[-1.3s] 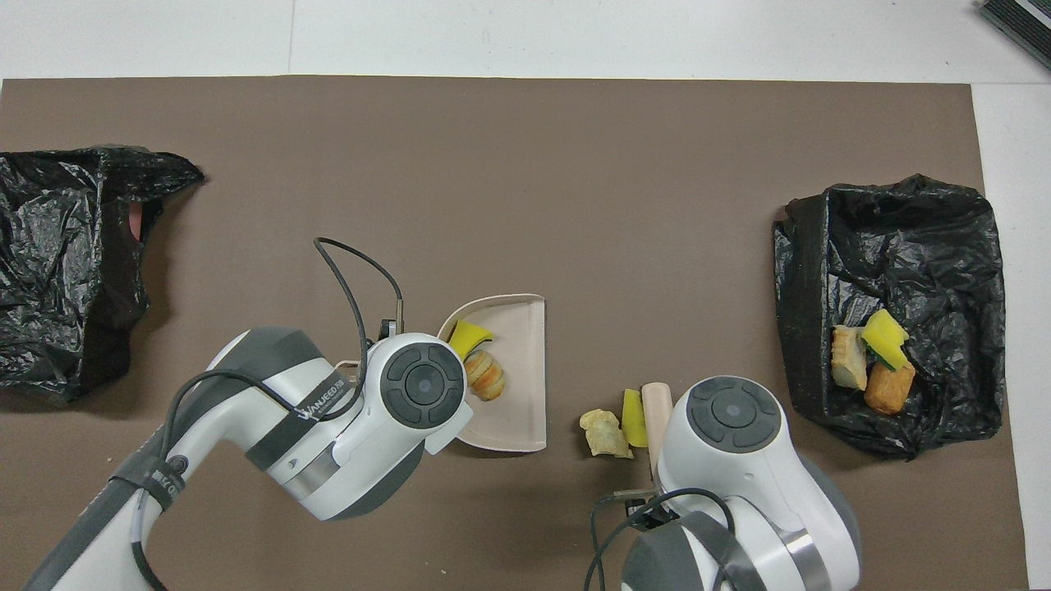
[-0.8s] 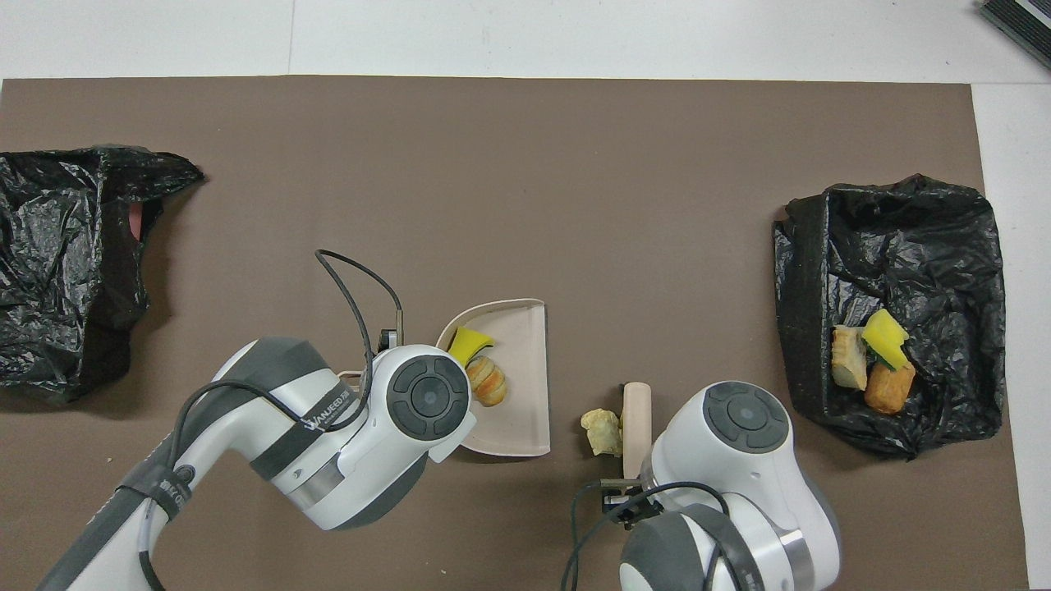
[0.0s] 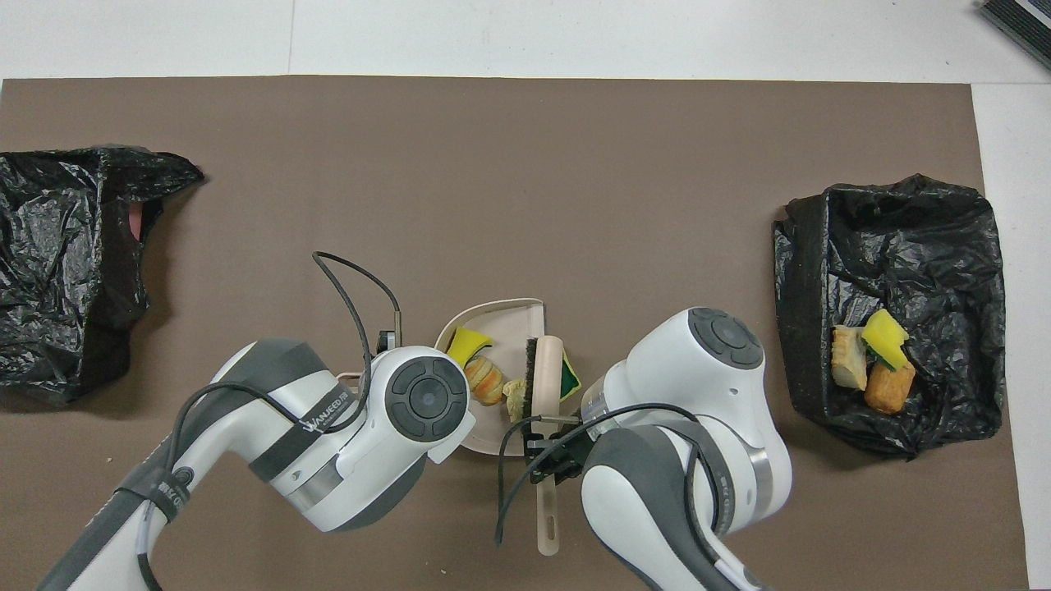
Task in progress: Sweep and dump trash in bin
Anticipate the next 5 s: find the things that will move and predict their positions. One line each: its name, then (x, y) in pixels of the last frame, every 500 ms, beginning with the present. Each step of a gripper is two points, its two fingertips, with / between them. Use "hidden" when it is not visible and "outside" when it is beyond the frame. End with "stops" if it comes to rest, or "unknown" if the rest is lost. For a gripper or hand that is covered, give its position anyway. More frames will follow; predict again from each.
beige dustpan: (483, 379) (483, 379) (483, 379) (482, 378) (476, 375) (434, 354) (275, 299) (106, 253) (21, 265) (1, 267) hidden
beige hand brush: (545, 440) (571, 419) (589, 405) (581, 410) (585, 418) (622, 461) (542, 481) (509, 489) stops
yellow sponge piece: (468, 343) (468, 343) (468, 343) (472, 340) (471, 334) (434, 312) (276, 258) (92, 217) hidden hidden hidden
striped orange bread roll: (484, 381) (483, 381) (481, 381) (476, 382) (465, 381) (426, 361) (276, 312) (105, 271) hidden hidden hidden
pale bread chunk: (521, 399) (524, 402) (521, 408) (511, 417) (496, 422) (454, 402) (307, 351) (146, 307) hidden (5, 335) (11, 342)
green and yellow sponge piece: (562, 376) (545, 368) (539, 377) (529, 381) (516, 382) (477, 364) (327, 306) (155, 257) hidden (2, 289) (9, 297)
robot's left gripper: (382, 390)/(382, 369) (382, 390)/(382, 370) (382, 390)/(382, 370) (381, 390)/(381, 370) (373, 384)/(374, 363) (308, 345)/(310, 324) (151, 311)/(149, 288) outside outside outside outside
robot's right gripper: (545, 469)/(527, 468) (651, 420)/(634, 426) (612, 427)/(597, 434) (567, 452)/(551, 456) (638, 474)/(618, 476) (601, 528)/(579, 528) (518, 534)/(499, 534) (518, 534)/(500, 534) (521, 530)/(504, 531) (531, 522)/(495, 524) (598, 412)/(532, 407)

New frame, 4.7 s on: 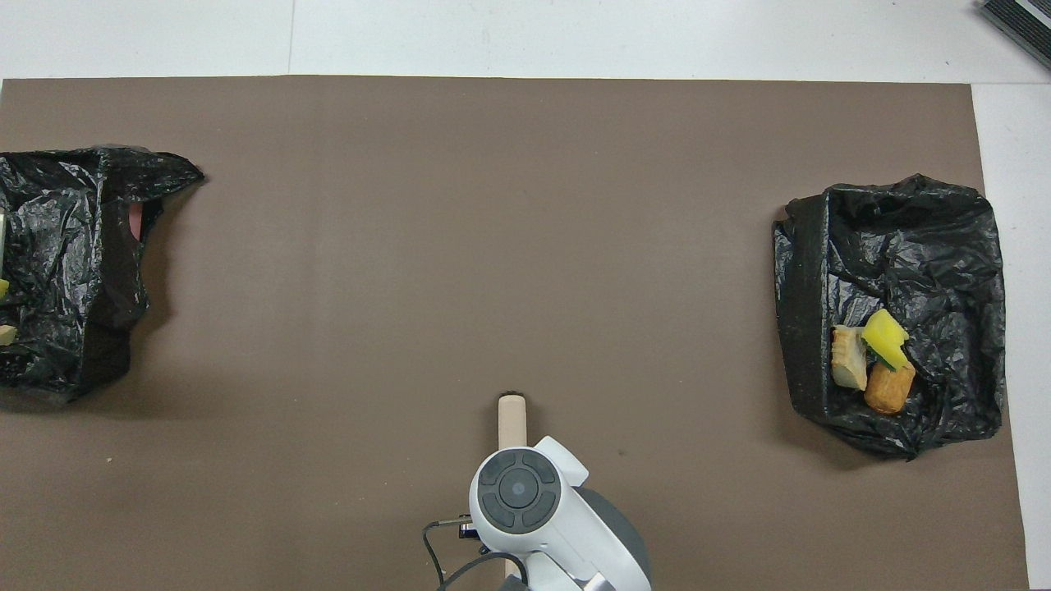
beige dustpan: (0, 263) hidden (8, 263) (100, 240) (257, 218) (407, 212) (488, 218) (507, 233) stops
green and yellow sponge piece: (2, 289) (13, 301) (18, 307) hidden hidden (18, 307) (18, 307) (18, 307) (18, 307) (18, 307) hidden
robot's left gripper: outside outside outside outside (226, 301)/(207, 286) (405, 300)/(384, 293) (492, 299)/(471, 297) (507, 312)/(487, 309) (519, 312)/(464, 305) (434, 253)/(362, 246) (247, 251)/(155, 235)
robot's right gripper: (541, 499)/(487, 501) (648, 368)/(581, 363) (819, 296)/(745, 293) (1009, 300)/(918, 297) (1023, 305)/(929, 302) (1023, 305)/(929, 303) (1023, 305)/(929, 303) (1041, 296)/(944, 294) stops

